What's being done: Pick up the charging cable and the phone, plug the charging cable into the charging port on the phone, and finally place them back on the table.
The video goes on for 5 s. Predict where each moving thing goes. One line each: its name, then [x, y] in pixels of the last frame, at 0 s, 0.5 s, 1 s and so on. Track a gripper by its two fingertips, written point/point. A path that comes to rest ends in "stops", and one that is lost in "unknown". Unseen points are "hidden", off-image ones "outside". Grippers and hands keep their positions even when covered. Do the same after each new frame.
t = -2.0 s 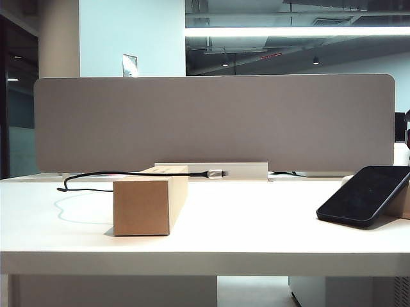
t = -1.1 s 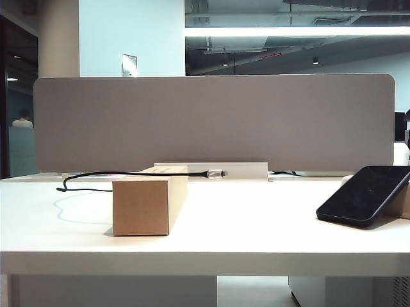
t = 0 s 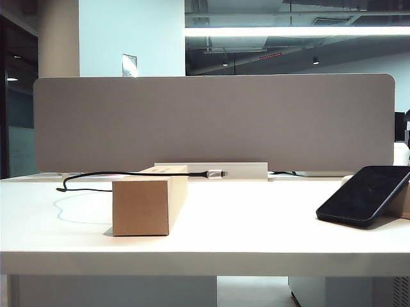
black smartphone: [366, 195] [366, 195] [366, 195] [366, 194] [361, 189] [355, 169] [361, 79] [375, 71] [377, 74] [377, 74] [375, 67]
black charging cable: [128, 174] [128, 174] [128, 174] [128, 174] [128, 174] [128, 174] [128, 174] [128, 174] [128, 174] [131, 175] [146, 171]
robot's left gripper: outside [18, 10]/[21, 9] [91, 48]/[99, 41] [103, 46]/[117, 35] [104, 46]/[117, 35] [121, 49]/[134, 38] [180, 87]/[191, 86] [209, 160]/[209, 171] [206, 178]/[206, 186] [209, 178]/[210, 185] [226, 168]/[227, 170]
robot's right gripper: outside outside [391, 185]/outside [361, 205]/[395, 234] [360, 208]/[367, 215] [350, 194]/[352, 196] [357, 92]/[359, 95] [369, 85]/[371, 88] stops

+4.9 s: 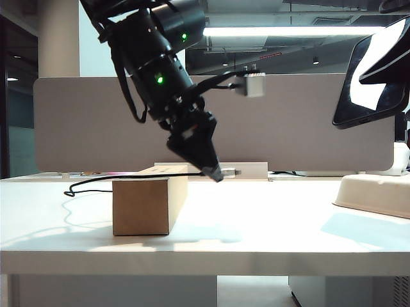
black smartphone: [377, 74] [365, 18] [346, 2] hidden hidden hidden hidden hidden hidden [356, 6] [374, 120]
black charging cable: [140, 177] [183, 134] [206, 97] [198, 79] [197, 77] [198, 78] [199, 78] [199, 78] [202, 76] [240, 103] [247, 172]
robot's left gripper: [221, 175]/[221, 178] [274, 97]/[275, 96] [313, 13]/[315, 8] outside outside outside outside outside outside [287, 25]/outside [248, 72]/[250, 68]
robot's right gripper: [370, 88]/[372, 90] [366, 35]/[368, 37] outside outside outside outside outside outside outside [368, 5]/[370, 8] [383, 128]/[386, 130]

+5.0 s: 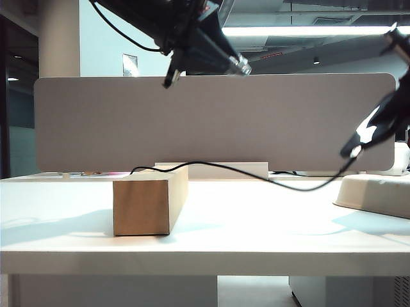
black smartphone: [374, 123] [377, 165] [385, 187] [386, 193] stops
black charging cable: [247, 174] [249, 190] [252, 186] stops
robot's left gripper: [247, 73]/[249, 69] [191, 87]/[194, 86] [172, 49]/[174, 48] [168, 38]/[170, 37] [164, 40]/[166, 39] [161, 46]/[164, 45] [157, 40]/[159, 39] [157, 37]/[159, 35] [161, 29]/[164, 28] [154, 10]/[156, 8] outside
robot's right gripper: [383, 130]/[386, 132] [381, 179]/[384, 181] [391, 198]/[396, 202] [387, 204]/outside [387, 189]/outside outside outside outside outside outside outside

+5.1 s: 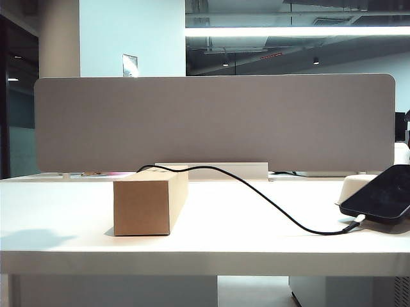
robot's left gripper: outside outside outside [34, 5]/[37, 5] outside outside outside outside outside stops

